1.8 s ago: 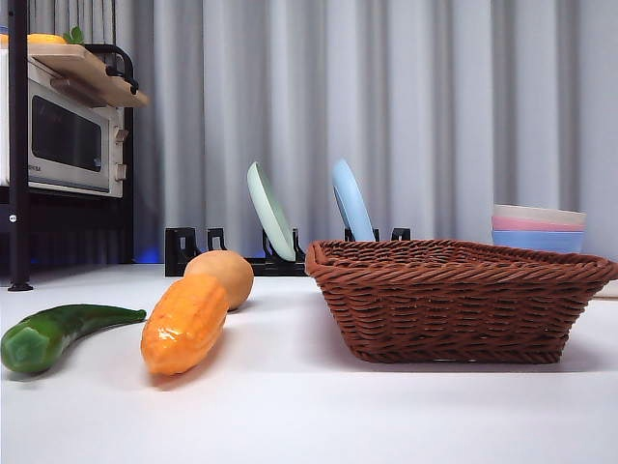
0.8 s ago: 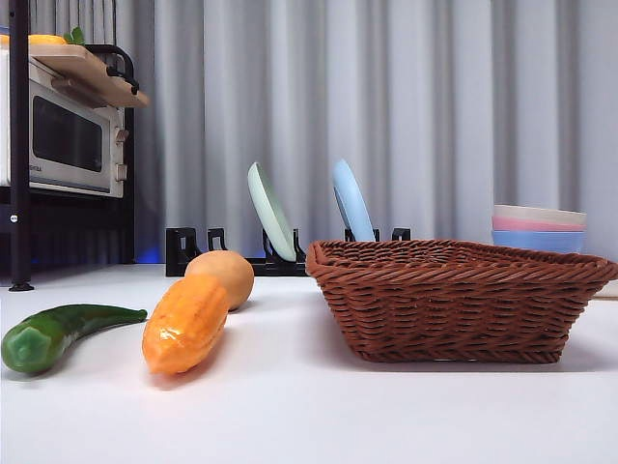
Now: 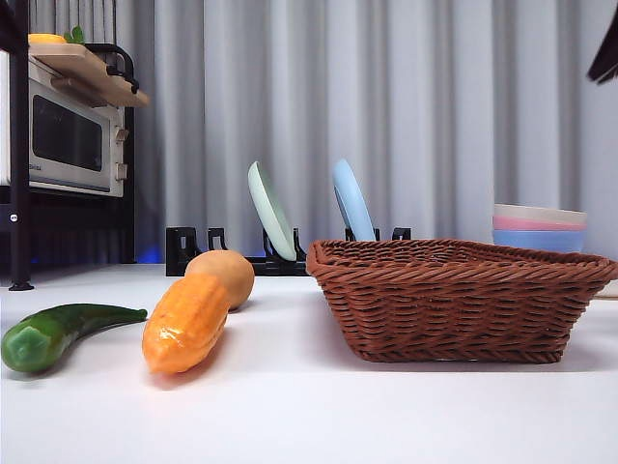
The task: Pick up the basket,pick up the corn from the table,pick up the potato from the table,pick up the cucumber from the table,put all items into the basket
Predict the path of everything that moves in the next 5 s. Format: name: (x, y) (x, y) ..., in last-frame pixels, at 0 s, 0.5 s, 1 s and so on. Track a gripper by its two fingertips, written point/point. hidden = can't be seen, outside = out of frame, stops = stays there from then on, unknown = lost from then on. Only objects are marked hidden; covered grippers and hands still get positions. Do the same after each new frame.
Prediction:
brown wicker basket: (459, 298) (459, 298) (460, 295) (481, 235) (499, 169) (504, 106) (504, 107) (450, 143) (360, 145) (356, 137) (376, 136)
tan potato: (219, 280) (219, 280) (219, 280) (219, 280) (219, 280) (219, 280) (220, 274) (228, 96) (351, 35) (366, 83) (390, 111)
left gripper: (0, 72)/(21, 53) (0, 60)/(56, 41) (3, 60)/(63, 42) (69, 106)/(133, 74) (135, 166)/(203, 131) (184, 254)/(257, 240) (192, 276)/(255, 271) outside (326, 66)/(394, 27) (308, 101)/(414, 77) outside
right gripper: (589, 77)/(598, 82) (530, 126)/(595, 159) (485, 225)/(559, 247) (510, 176)/(548, 184) (536, 117)/(547, 116) (555, 52)/(566, 52) (555, 52)/(566, 52) (494, 102)/(507, 100) (410, 113)/(428, 111) (416, 100)/(432, 99) (434, 98)/(450, 98)

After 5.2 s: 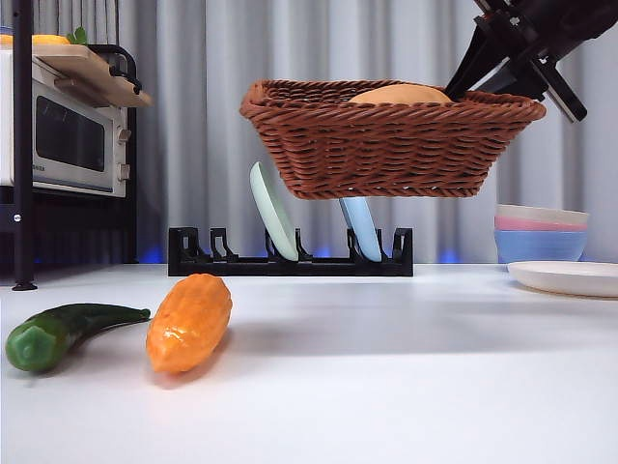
brown wicker basket: (388, 137) (423, 129) (426, 129) (427, 130) (422, 130) (386, 133) (380, 140) (397, 139) (425, 141) (437, 143) (437, 143)
tan potato: (401, 116) (437, 109) (439, 110) (439, 111) (435, 112) (403, 112) (398, 115) (412, 117) (438, 123) (449, 126) (449, 126)
green cucumber: (60, 334) (60, 334) (60, 334) (44, 330) hidden (314, 31) hidden hidden hidden hidden hidden
orange corn cob: (185, 324) (185, 324) (185, 324) (185, 324) (185, 324) (185, 324) (185, 324) (185, 324) (185, 324) (185, 324) (172, 326)
left gripper: outside (0, 162)/(97, 172) (10, 303)/(111, 294) (24, 328)/(72, 335) outside (301, 25)/(334, 31) (301, 98)/(351, 93) outside (95, 155)/(200, 112) (138, 291)/(245, 279) (157, 315)/(220, 323)
right gripper: (443, 100)/(460, 101) (478, 94)/(493, 97) (480, 94)/(496, 97) (481, 94)/(496, 97) (476, 95)/(491, 97) (441, 96)/(458, 98) (433, 97)/(449, 99) (451, 97)/(467, 100) (481, 101)/(497, 103) (492, 103)/(508, 104) (492, 103)/(508, 104)

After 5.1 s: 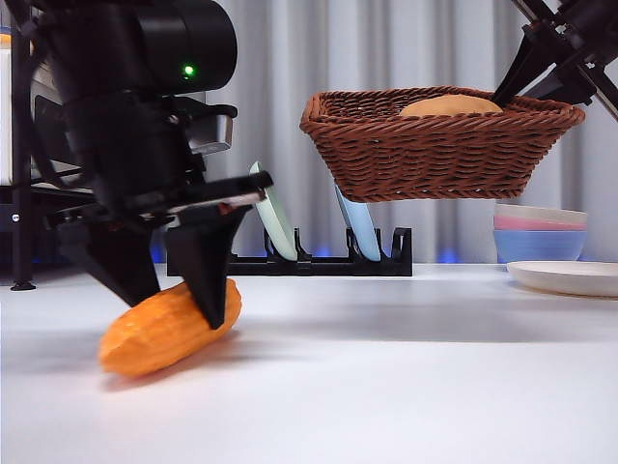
brown wicker basket: (437, 143) (436, 143) (372, 144) (348, 171) (349, 212) (338, 285) (336, 296) stops
tan potato: (449, 126) (448, 125) (391, 116) (370, 142) (373, 184) (365, 263) (363, 276) stops
orange corn cob: (170, 327) hidden (277, 44) (279, 123) (275, 189) (280, 264) (284, 275) stops
left gripper: (159, 317)/(216, 328) outside (253, 48)/(305, 41) (265, 95)/(312, 91) outside outside outside outside outside outside outside
right gripper: (492, 103)/(508, 104) (491, 103)/(507, 104) (428, 98)/(444, 101) (405, 118)/(422, 121) (409, 156)/(425, 159) (409, 242)/(437, 244) (425, 146)/(489, 177) outside outside outside outside

